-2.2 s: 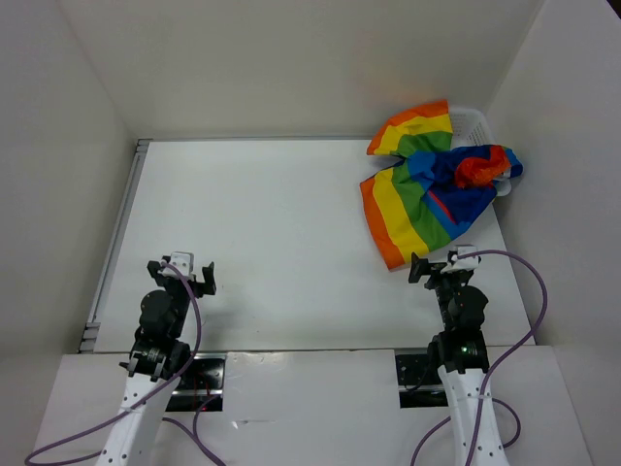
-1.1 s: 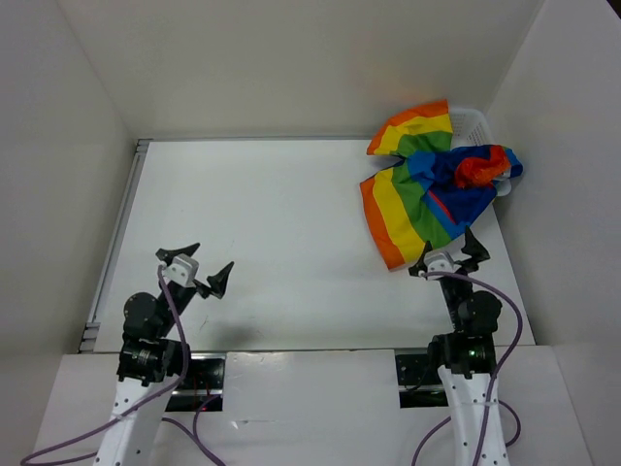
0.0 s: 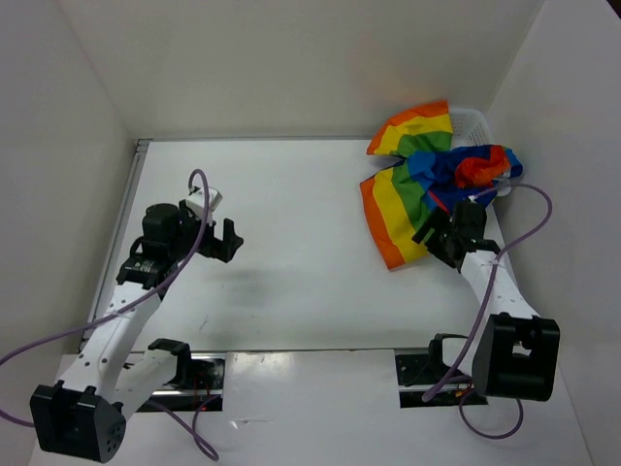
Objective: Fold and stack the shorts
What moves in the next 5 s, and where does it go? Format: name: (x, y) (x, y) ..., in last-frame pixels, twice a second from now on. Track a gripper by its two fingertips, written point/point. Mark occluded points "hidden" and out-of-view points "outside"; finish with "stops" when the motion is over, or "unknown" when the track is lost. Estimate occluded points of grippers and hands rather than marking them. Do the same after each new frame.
rainbow striped shorts: (431, 182) (431, 182) (430, 179) (416, 178) (394, 179) (369, 184) (369, 187) (370, 190) (374, 191) (378, 192) (381, 193)
robot's left gripper: (215, 226)/(242, 239) (217, 225)/(244, 237) (217, 221)/(244, 233) (213, 216)/(241, 229) (209, 210)/(238, 224) (183, 193)/(216, 203) (195, 221)/(225, 227) (204, 209)/(233, 215) (207, 215)/(235, 221) (240, 219)/(266, 230) (269, 221)/(292, 236)
robot's right gripper: (414, 237)/(436, 253) (418, 247)/(433, 264) (419, 242)/(419, 242) (421, 171)/(421, 171) (410, 58)/(410, 58) (287, 154)/(306, 134) (344, 239)/(359, 223) (329, 262)/(341, 236) (340, 246)/(340, 246) (379, 215)/(379, 215) (393, 216)/(393, 216)

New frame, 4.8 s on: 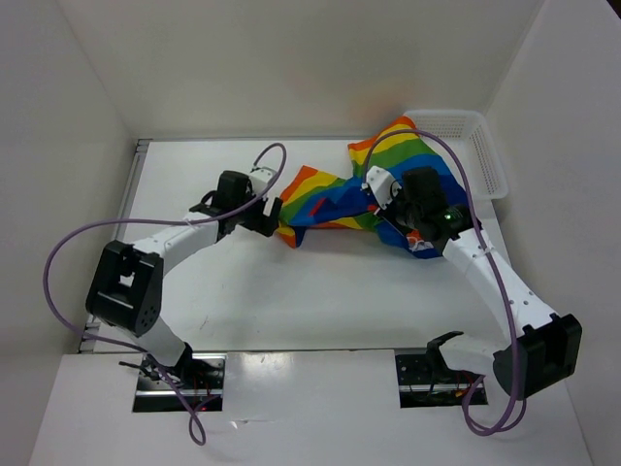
rainbow striped shorts: (380, 193) (382, 193) (381, 184) (320, 138) (275, 189) (268, 200) (262, 146) (257, 163) (275, 197) (280, 212) (279, 215)
robot's left gripper: (253, 213)/(278, 225) (276, 230)/(297, 245) (282, 217)/(282, 217) (189, 98)/(189, 98) (192, 204)/(192, 204) (189, 200)/(189, 200) (135, 104)/(135, 104) (97, 63)/(97, 63) (190, 83)/(190, 83) (191, 91)/(212, 93) (180, 179)/(196, 179)
robot's right gripper: (393, 216)/(393, 216) (394, 216)/(394, 216) (397, 210)/(397, 210) (336, 77)/(336, 77) (343, 204)/(343, 204) (353, 193)/(353, 193) (361, 109)/(361, 109) (366, 94)/(366, 94) (354, 132)/(354, 132) (337, 141)/(366, 130) (365, 224)/(386, 215)

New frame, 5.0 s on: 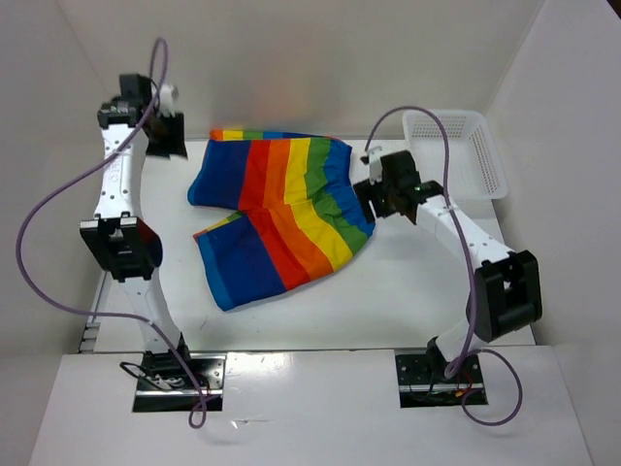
robot's left gripper: (172, 156)/(188, 156) (190, 225)/(207, 226) (196, 229)/(209, 230) (206, 227)/(206, 227) (196, 167)/(202, 168) (193, 225)/(205, 227) (210, 286)/(226, 296) (208, 290)/(221, 300) (215, 292)/(215, 292) (215, 287)/(215, 287) (210, 266)/(210, 266)
robot's right gripper: (364, 214)/(386, 204) (362, 237)/(383, 234) (357, 231)/(372, 230) (364, 231)/(364, 231) (362, 240)/(363, 240) (365, 242)/(381, 238) (368, 256)/(376, 230) (364, 252)/(367, 226) (366, 258)/(367, 239) (366, 250)/(366, 250) (361, 257)/(361, 257)

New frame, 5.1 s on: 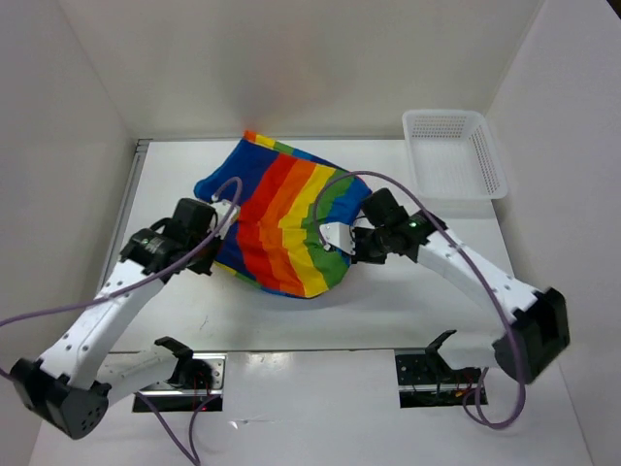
rainbow striped shorts: (281, 217) (276, 233) (282, 228) (295, 225) (295, 225) (295, 225) (290, 233) (283, 243) stops
robot's left gripper: (208, 261)/(208, 261) (201, 183)/(201, 183) (237, 157)/(237, 157) (268, 153)/(270, 153) (240, 143)/(262, 148) (210, 192)/(231, 196) (220, 222)/(220, 222) (194, 243)/(212, 247) (211, 199)/(231, 202) (225, 202)/(228, 203) (227, 203)/(227, 203)
robot's right gripper: (358, 256)/(358, 256) (364, 254)/(364, 254) (371, 258)/(371, 258) (377, 258)/(384, 254) (377, 255)/(399, 248) (364, 240)/(387, 231) (373, 236)/(373, 236) (336, 220)/(351, 203) (355, 223)/(369, 206) (371, 228)/(384, 213) (372, 238)/(379, 228)

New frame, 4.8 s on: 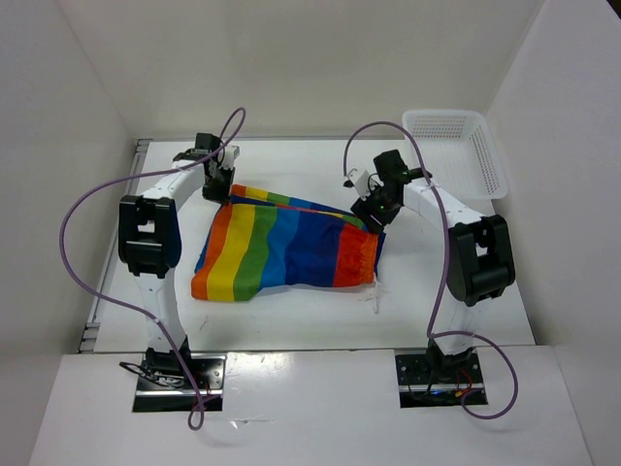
rainbow striped shorts: (282, 245) (283, 237) (285, 232) (289, 224) (298, 215) (308, 212) (310, 213) (310, 213) (310, 213) (282, 233) (277, 241)
robot's left gripper: (227, 204)/(227, 204) (229, 191)/(229, 191) (247, 152)/(247, 152) (256, 163)/(256, 163) (262, 140)/(262, 140) (280, 137)/(289, 140) (248, 144)/(273, 151) (237, 179)/(259, 183) (247, 192)/(247, 192) (209, 230)/(209, 230) (201, 225)/(216, 225)
robot's right gripper: (370, 232)/(381, 218) (376, 237)/(377, 236) (378, 241)/(378, 240) (378, 242)/(379, 241) (382, 226)/(383, 225) (395, 234)/(401, 229) (394, 228)/(416, 215) (394, 227)/(402, 221) (362, 233)/(362, 233) (336, 228)/(336, 228) (338, 230)/(338, 230)

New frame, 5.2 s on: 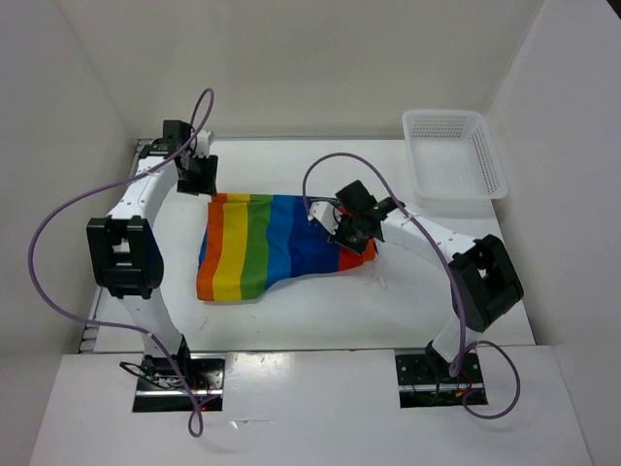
rainbow striped shorts: (278, 243) (278, 243) (278, 240) (279, 234) (280, 232) stops
robot's left gripper: (200, 194)/(216, 195) (211, 208)/(224, 209) (220, 211)/(220, 211) (218, 173)/(218, 173) (222, 190)/(222, 190) (210, 182)/(229, 185) (243, 220)/(248, 221) (225, 270)/(231, 272) (223, 267)/(233, 270) (226, 239)/(239, 241) (199, 232)/(215, 232)
robot's right gripper: (348, 249)/(348, 249) (352, 259)/(352, 259) (352, 256)/(352, 256) (352, 254)/(352, 254) (352, 254)/(352, 254) (337, 224)/(340, 216) (331, 210)/(331, 210) (339, 202)/(339, 202) (330, 178)/(340, 173) (370, 203)/(391, 199) (355, 233)/(376, 234)

